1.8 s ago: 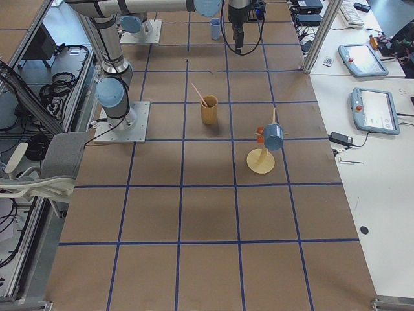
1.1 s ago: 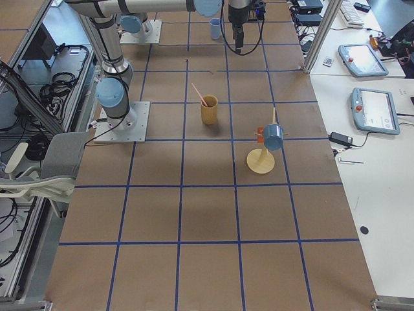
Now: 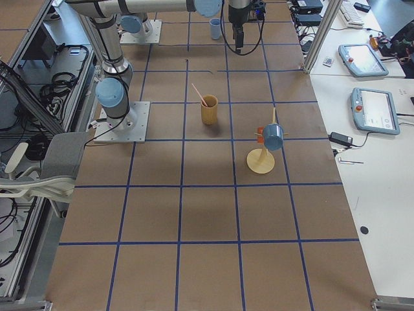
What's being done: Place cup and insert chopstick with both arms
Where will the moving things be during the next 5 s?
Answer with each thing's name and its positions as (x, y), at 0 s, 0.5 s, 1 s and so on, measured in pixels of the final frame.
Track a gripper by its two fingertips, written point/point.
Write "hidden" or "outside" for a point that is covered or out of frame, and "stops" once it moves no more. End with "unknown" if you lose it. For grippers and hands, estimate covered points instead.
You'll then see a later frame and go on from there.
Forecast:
light blue cup: (215, 29) (215, 29) (215, 29) (215, 29) (215, 29) (215, 30) (215, 31) (219, 37) (221, 51) (223, 59) (225, 61)
robot's left gripper: outside outside outside (220, 7)/(218, 15) (218, 14)/(216, 21) (216, 19)/(214, 24) (215, 24)/(215, 24) (218, 31)/(218, 32) (219, 45)/(219, 46) (222, 54)/(223, 55) (224, 56)/(224, 56)

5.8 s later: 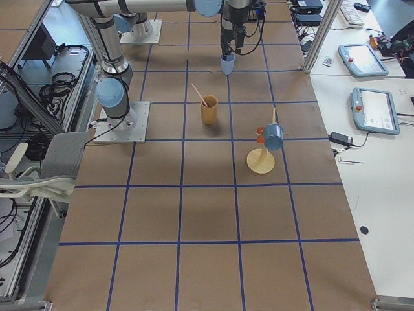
pink chopstick: (203, 100) (203, 100) (203, 100) (203, 100) (203, 100) (203, 100) (203, 100) (203, 100) (206, 90) (211, 77) (215, 64)
robot's left gripper: (224, 56)/(225, 57) (228, 43)/(232, 50) (237, 8)/(240, 17) outside stops
robot's right gripper: (236, 39)/(238, 53) (236, 40)/(238, 53) (223, 52)/(225, 64) (204, 68)/(205, 79) (196, 77)/(196, 87) (194, 82)/(194, 89) (194, 87)/(194, 88) (196, 84)/(196, 85) (197, 64)/(197, 65) (198, 52)/(198, 53) (213, 47)/(213, 48)

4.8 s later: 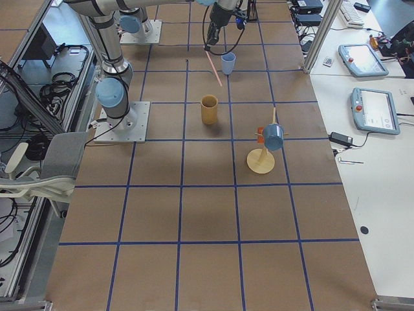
pink chopstick: (213, 68) (219, 55) (225, 43) (229, 35) (227, 44) (225, 52) (223, 59) stops
robot's right gripper: (207, 49)/(207, 50) (225, 39)/(225, 40) (228, 19)/(227, 20) (226, 18)/(225, 19) (223, 28)/(223, 29) (223, 28)/(221, 33) (226, 23)/(220, 35) (222, 25)/(222, 36) (233, 27)/(236, 39) (239, 27)/(242, 39) (242, 29)/(243, 41)

